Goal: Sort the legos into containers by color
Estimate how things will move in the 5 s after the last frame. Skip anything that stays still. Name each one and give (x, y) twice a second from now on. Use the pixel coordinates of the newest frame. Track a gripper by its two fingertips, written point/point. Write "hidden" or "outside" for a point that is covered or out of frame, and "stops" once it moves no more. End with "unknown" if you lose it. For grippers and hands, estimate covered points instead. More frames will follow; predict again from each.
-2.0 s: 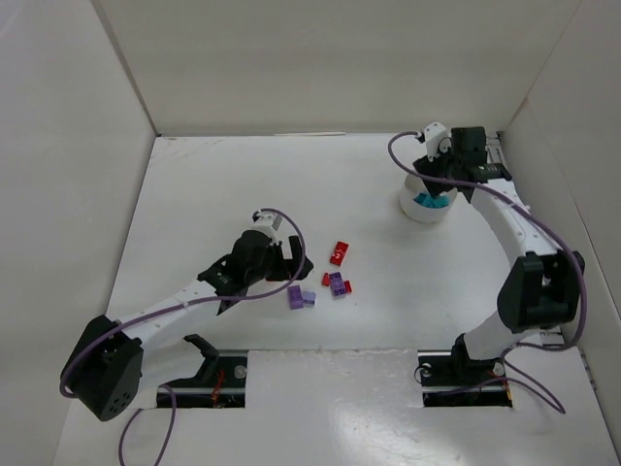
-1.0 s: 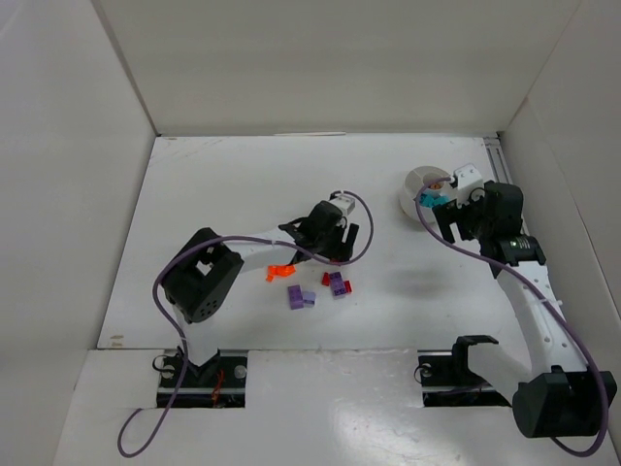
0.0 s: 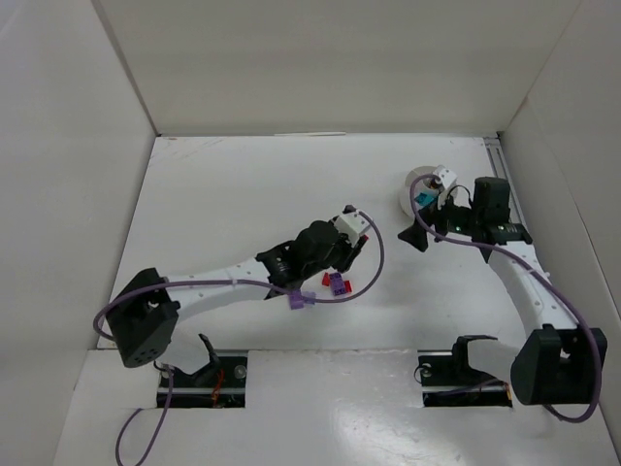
long red brick: (362, 241) (366, 242) (371, 236) (377, 229) (415, 184) (421, 179) (415, 182) (412, 187) stops
robot's left gripper: (350, 241)/(358, 248) (358, 242)/(365, 252) (357, 240)/(365, 249) (339, 227)/(367, 254) (297, 241)/(328, 248) (303, 260)/(333, 266) (304, 260)/(333, 267) (301, 260)/(330, 266) (303, 263)/(332, 271) (300, 283)/(325, 291) (305, 276)/(329, 286)
robot's right gripper: (398, 234)/(416, 214) (373, 241)/(384, 218) (357, 238)/(361, 231) (372, 221)/(376, 215) (416, 167)/(423, 163) (416, 167)/(423, 163) (408, 167)/(416, 163) (409, 174)/(417, 172) (402, 178)/(424, 172) (409, 185)/(434, 176) (415, 193)/(440, 182)

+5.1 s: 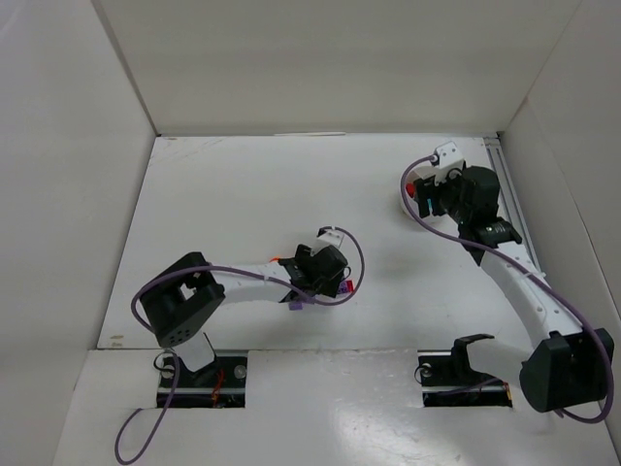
small red brick: hidden hidden hidden (339, 230) (339, 231) (338, 229) (336, 226) (333, 214) (381, 190) (406, 172) (408, 179)
robot's left gripper: (307, 274)/(330, 283) (323, 275)/(329, 278) (323, 271)/(327, 273) (327, 223)/(331, 221) (334, 225)/(337, 222) (328, 223)/(330, 220) (327, 221)/(330, 219) (326, 225)/(339, 215) (295, 217)/(322, 200) (294, 236)/(327, 232) (309, 245)/(341, 245)
robot's right gripper: (415, 194)/(441, 183) (418, 196)/(444, 185) (403, 217)/(424, 201) (371, 251)/(386, 229) (337, 242)/(351, 221) (330, 230)/(343, 210) (327, 228)/(334, 216) (332, 221)/(334, 216) (385, 194)/(389, 191) (405, 175)/(410, 173) (416, 178)/(422, 176)

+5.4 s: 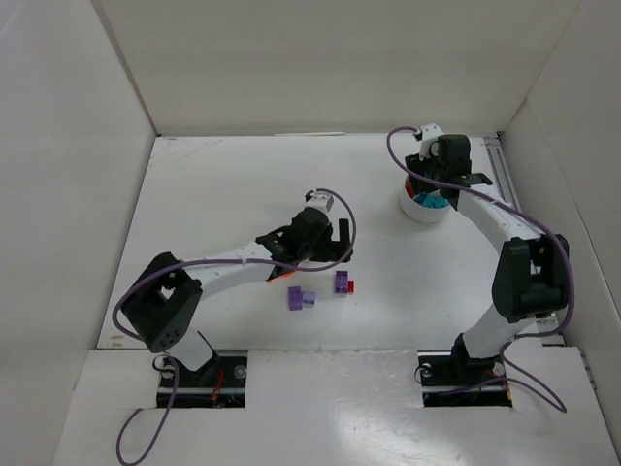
small red brick: (350, 286) hidden hidden hidden hidden hidden (340, 224) (359, 249) (358, 245) (357, 242) (358, 236)
dark purple brick: (342, 282) hidden hidden hidden hidden hidden (339, 269) stops
robot's left gripper: (320, 247)/(352, 251) (340, 269)/(370, 280) (358, 305)/(381, 319) (347, 291)/(371, 296) (348, 284)/(359, 286) (349, 279)/(354, 280) (340, 225)/(344, 227) (358, 251)/(359, 254) (358, 245)/(359, 248) (357, 242)/(358, 245) (353, 239)/(360, 251)
robot's right gripper: (410, 183)/(426, 177) (422, 176)/(442, 169) (429, 199)/(450, 192) (438, 202)/(459, 194) (439, 204)/(461, 197) (424, 224)/(443, 212) (389, 245)/(401, 219) (354, 265)/(360, 235) (346, 257)/(355, 228) (347, 251)/(353, 232) (349, 245)/(354, 230)

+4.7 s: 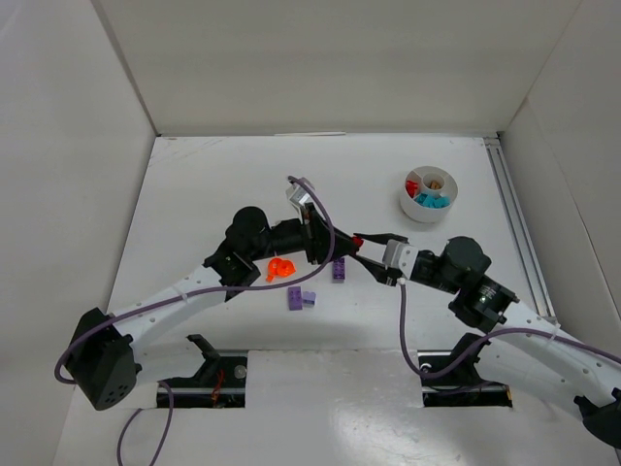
small red brick: (357, 241) (359, 231) hidden hidden hidden hidden (413, 188) (413, 188) (413, 188) (413, 188) hidden
orange arch piece: (277, 265) (277, 265) (277, 265) (277, 265) (277, 265) (277, 265) (277, 265) (277, 265) (276, 265) (276, 263) (276, 245)
robot's left gripper: (356, 241)/(359, 245) (345, 234)/(359, 251) (284, 234)/(312, 232) (258, 243)/(286, 234) (257, 245)/(284, 236) (257, 245)/(285, 236) (257, 246)/(285, 237) (261, 258)/(280, 251) (260, 270)/(271, 267) (266, 266)/(271, 265) (265, 253)/(267, 253)
robot's right gripper: (347, 249)/(353, 233) (349, 241)/(355, 227) (392, 179)/(402, 170) (409, 169)/(420, 162) (409, 175)/(419, 169) (406, 182)/(419, 175) (404, 185)/(421, 175) (413, 180)/(438, 164) (415, 192)/(440, 177) (421, 193)/(446, 178) (413, 198)/(435, 182)

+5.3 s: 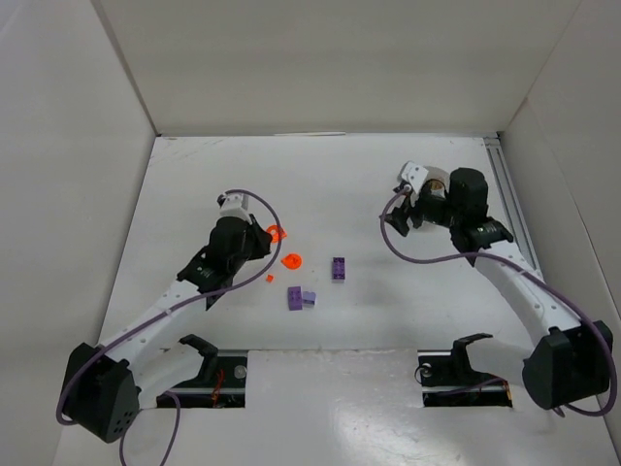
orange arch piece: (276, 233) (320, 245) (325, 242) (337, 234) (362, 220) hidden hidden hidden (448, 194) stops
robot's left gripper: (268, 236)/(270, 236) (313, 244)/(315, 245) (319, 241)/(321, 242) (319, 238)/(324, 240) (303, 236)/(335, 245) (270, 242)/(302, 239) (263, 252)/(295, 246) (261, 256)/(293, 249) (260, 260)/(291, 252) (261, 265)/(282, 258) (286, 248)/(293, 248)
robot's right gripper: (378, 215)/(392, 191) (320, 248)/(324, 221) (321, 238)/(325, 222) (322, 232)/(322, 232) (353, 214)/(353, 214) (467, 168)/(467, 168) (461, 168)/(461, 168) (453, 180)/(454, 180) (452, 177)/(465, 173) (459, 183)/(475, 178) (458, 196)/(473, 191)

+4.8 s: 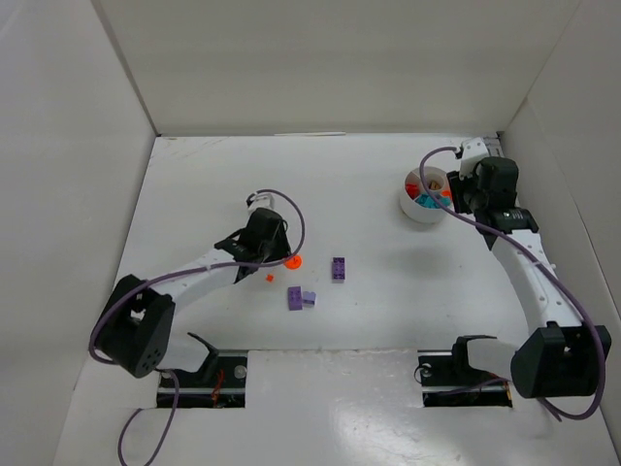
round orange piece: (292, 261) (295, 262) (299, 263) (301, 264) (301, 263) (304, 249) (314, 218) (326, 225) (322, 221) stops
robot's left gripper: (277, 249)/(288, 247) (284, 251)/(290, 251) (288, 252)/(293, 252) (295, 255)/(301, 256) (296, 258)/(300, 259) (295, 257)/(297, 258) (304, 213)/(307, 214) (318, 221)/(321, 222) (317, 220)/(319, 221) (309, 215)/(316, 217) (295, 220)/(321, 227)
robot's right gripper: (458, 194)/(474, 190) (457, 197)/(473, 192) (456, 200)/(471, 195) (454, 201)/(469, 196) (453, 201)/(468, 196) (450, 201)/(464, 195) (376, 223)/(383, 209) (330, 237)/(332, 223) (327, 226)/(327, 224) (320, 222)/(320, 222) (338, 217)/(338, 217)

